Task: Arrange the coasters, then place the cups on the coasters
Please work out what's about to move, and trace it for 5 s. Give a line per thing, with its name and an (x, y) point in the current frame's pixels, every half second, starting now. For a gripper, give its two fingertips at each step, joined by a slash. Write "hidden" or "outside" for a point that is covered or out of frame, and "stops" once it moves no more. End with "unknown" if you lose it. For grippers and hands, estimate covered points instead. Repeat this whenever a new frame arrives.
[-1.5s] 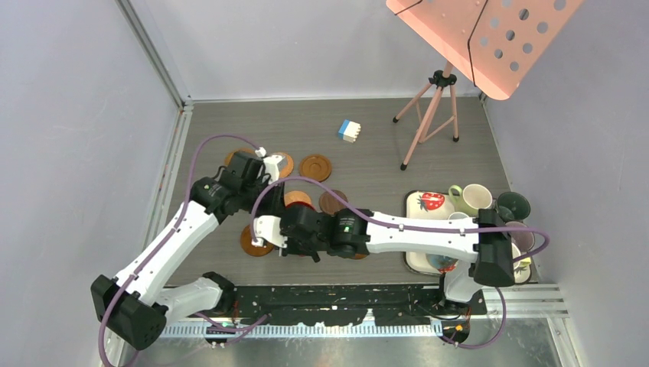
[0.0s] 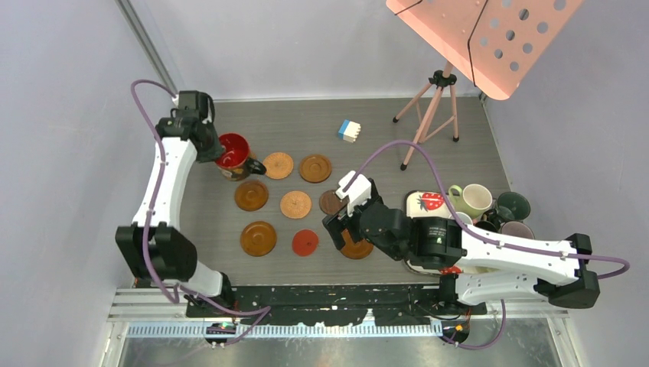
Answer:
robot's left gripper: (213, 158)/(214, 158) (212, 141)/(213, 140) (214, 146)/(215, 145) (215, 149)/(216, 148) (217, 149)/(218, 149) (217, 150)/(219, 150) (215, 151)/(226, 145) (206, 146)/(232, 130) (235, 180)/(263, 172) (234, 214)/(262, 212) (235, 212)/(263, 211)
robot's right gripper: (325, 223)/(351, 200) (330, 221)/(357, 200) (331, 216)/(359, 195) (330, 214)/(359, 194) (330, 214)/(358, 194) (329, 214)/(357, 193) (329, 213)/(357, 193) (337, 208)/(366, 192) (368, 202)/(400, 197) (410, 209)/(423, 212) (417, 219)/(428, 223)

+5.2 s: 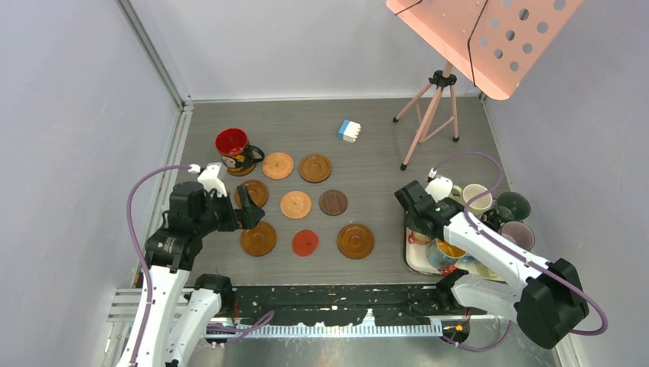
small orange cup: (420, 235) (420, 235) (419, 225) (399, 202) (345, 188) (332, 197) stops
robot's right gripper: (414, 221)/(425, 225) (412, 226)/(420, 229) (414, 220)/(416, 221) (397, 193)/(400, 193) (336, 192)/(339, 191) (322, 200)/(323, 198) (323, 202)/(325, 201) (323, 201)/(324, 199) (324, 201)/(326, 199) (323, 204)/(328, 198) (322, 194)/(331, 186)

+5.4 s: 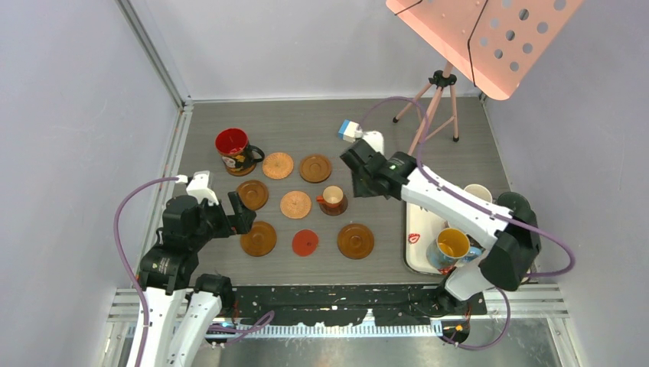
blue mug with yellow interior: (448, 250) (448, 250) (448, 250) (447, 249) (445, 245) (442, 240) (439, 232) (435, 226) (430, 219) (422, 213) (399, 199)
robot's right gripper: (361, 189)/(374, 187) (423, 204)/(440, 214) (435, 216)/(451, 229) (433, 229)/(445, 239) (436, 231)/(438, 233) (433, 223)/(436, 225) (430, 215)/(433, 216) (425, 210)/(427, 211) (419, 203)/(422, 204) (412, 194)/(415, 196) (389, 189)/(392, 190)

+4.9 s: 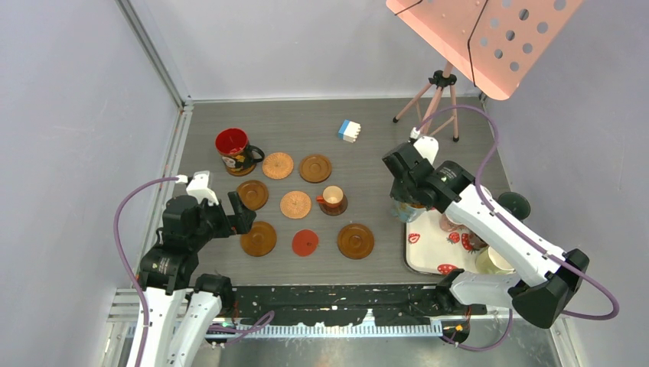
blue mug with yellow interior: (410, 205) (375, 184) (347, 167) (330, 152) hidden (315, 150) (315, 153) stops
robot's right gripper: (398, 192)/(401, 192) (359, 181)/(362, 180) (338, 165)/(340, 163) (320, 158)/(322, 155) (305, 158)/(306, 155) (305, 160)/(306, 157) (305, 160)/(306, 158) (306, 165)/(307, 162) (306, 167)/(307, 165) (307, 166)/(308, 162) (305, 162)/(306, 159)

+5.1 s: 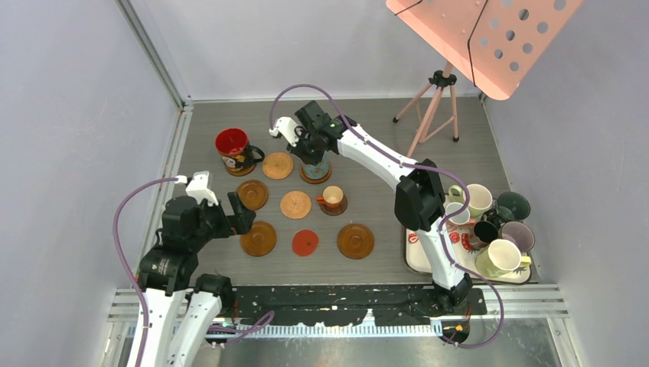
pink cup with white interior: (453, 218) (453, 218) (453, 218) (453, 218) (453, 218) (453, 218) (453, 218) (453, 218) (452, 218) (450, 215) (441, 200)
robot's right gripper: (305, 162)/(306, 159) (304, 165)/(306, 159) (300, 152)/(309, 138) (341, 161)/(358, 155) (405, 179)/(423, 178) (435, 188)/(453, 192) (439, 201)/(456, 208) (442, 206)/(449, 209) (442, 206)/(448, 208) (441, 206)/(443, 207) (435, 190)/(437, 190)

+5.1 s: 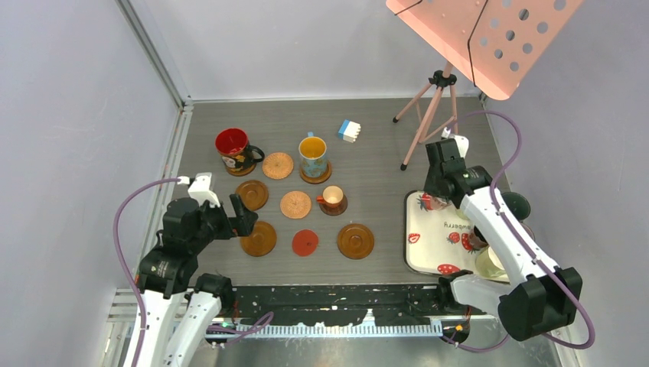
pink cup with white interior: (440, 198) (406, 194) hidden hidden (378, 205) (376, 199) hidden hidden hidden hidden hidden
robot's left gripper: (226, 215)/(256, 214) (223, 216)/(253, 213) (223, 217)/(253, 214) (224, 217)/(254, 214) (224, 217)/(254, 214) (224, 217)/(254, 214) (216, 217)/(247, 212) (187, 222)/(219, 214) stops
robot's right gripper: (434, 189)/(436, 189) (395, 189)/(397, 188) (374, 187)/(376, 186) (366, 186)/(367, 185) (368, 203)/(370, 202) (366, 198)/(368, 197) (339, 184)/(341, 182) (300, 215)/(301, 214) (294, 241)/(295, 240) stops

